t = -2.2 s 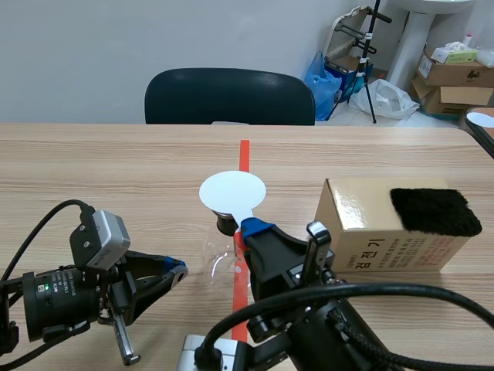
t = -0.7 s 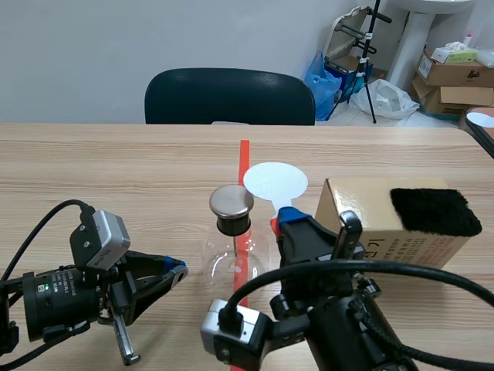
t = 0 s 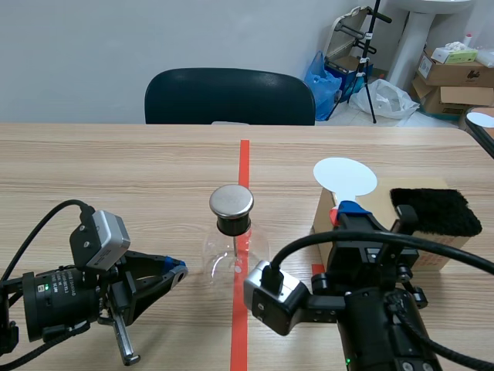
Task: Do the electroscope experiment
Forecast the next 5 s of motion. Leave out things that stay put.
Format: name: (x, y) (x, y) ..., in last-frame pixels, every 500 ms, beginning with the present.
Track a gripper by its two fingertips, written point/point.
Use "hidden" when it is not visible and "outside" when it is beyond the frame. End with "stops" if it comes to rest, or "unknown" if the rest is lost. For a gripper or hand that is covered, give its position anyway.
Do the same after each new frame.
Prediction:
white round paddle with red tape: (345, 187) (327, 187) (271, 196) (238, 203) (231, 205) (239, 202) (252, 198) (305, 189) (323, 187) stops
robot's right gripper: (344, 216)/(344, 215) (333, 216)/(334, 215) (271, 227)/(271, 226) (241, 239)/(241, 238) (241, 239)/(241, 238) (241, 239)/(241, 238) (264, 230)/(264, 228) (309, 218)/(309, 217) (325, 217)/(325, 216) stops

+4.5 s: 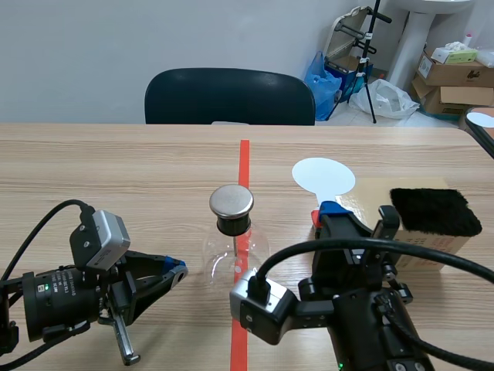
white round paddle with red tape: (324, 187) (324, 187) (324, 187) (324, 187) (324, 187) (324, 187) (324, 187) (326, 187) (326, 177) (363, 186) (373, 206)
robot's left gripper: (187, 271)/(187, 271) (187, 271)/(187, 271) (187, 271)/(187, 271) (187, 271)/(187, 271) (187, 271)/(187, 271) (187, 271)/(187, 271) (187, 271)/(187, 271) (187, 271)/(187, 271) (188, 265)/(188, 265) (163, 284)/(163, 284) (160, 284)/(160, 284)
robot's right gripper: (326, 217)/(326, 216) (326, 217)/(326, 216) (326, 217)/(326, 216) (326, 217)/(326, 216) (326, 217)/(326, 216) (326, 217)/(326, 216) (326, 217)/(326, 216) (327, 217)/(327, 216) (328, 210)/(328, 209) (370, 219)/(371, 218) (379, 232)/(380, 231)

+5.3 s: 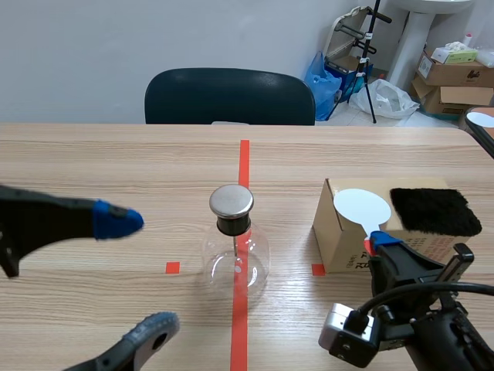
white round paddle with red tape: (366, 217) (370, 220) (375, 218) stops
robot's left gripper: (146, 234)/(173, 312) (128, 197)/(179, 307) (128, 198)/(179, 308) (128, 198)/(179, 308) (128, 198)/(179, 308) (129, 202)/(179, 314) stops
robot's right gripper: (375, 244)/(375, 244) (380, 249)/(380, 248) (386, 247)/(386, 246) (386, 245)/(387, 244) (380, 268)/(406, 215) stops

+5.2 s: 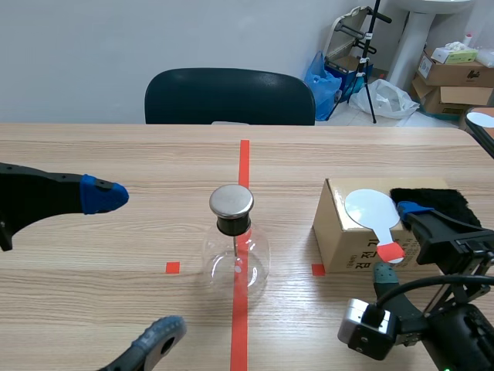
robot's left gripper: (130, 204)/(179, 316) (130, 204)/(179, 316) (130, 204)/(179, 316) (130, 204)/(179, 316) (130, 205)/(179, 316) (130, 206)/(179, 317) (130, 212)/(178, 323) (113, 191)/(171, 283) stops
robot's right gripper: (379, 268)/(405, 215) (379, 268)/(405, 215) (379, 268)/(406, 215) (384, 286)/(411, 232) (411, 295)/outside (401, 204)/outside (392, 203)/(475, 146) (392, 224)/(471, 169) stops

